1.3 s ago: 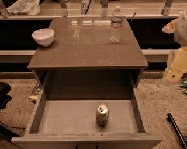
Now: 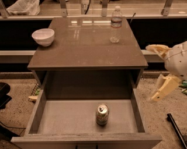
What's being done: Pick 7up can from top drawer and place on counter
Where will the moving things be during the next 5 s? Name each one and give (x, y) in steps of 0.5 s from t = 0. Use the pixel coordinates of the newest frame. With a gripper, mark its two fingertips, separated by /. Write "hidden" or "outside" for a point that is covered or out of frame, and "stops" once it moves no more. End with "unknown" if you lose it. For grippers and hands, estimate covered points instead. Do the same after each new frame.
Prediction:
robot gripper: (146, 48)/(150, 101) (136, 59)/(138, 109) (126, 71)/(127, 118) (118, 80)/(118, 123) (116, 82)/(116, 121) (116, 84)/(117, 122) (112, 87)/(114, 125) (106, 90)/(108, 128) (100, 97)/(101, 127) (99, 99)/(99, 122) (99, 102)/(98, 118)

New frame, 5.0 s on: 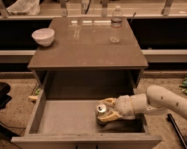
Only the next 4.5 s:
7up can: (102, 114) (102, 106) (103, 92) (103, 69) (97, 46) (90, 37) (86, 34) (84, 35) stops
robot gripper: (99, 102)/(98, 118) (99, 95)/(98, 110) (100, 80)/(98, 95) (101, 57)/(96, 70) (96, 34)/(90, 44) (89, 26)/(83, 34) (84, 25)/(78, 31) (83, 27)/(77, 33) stops

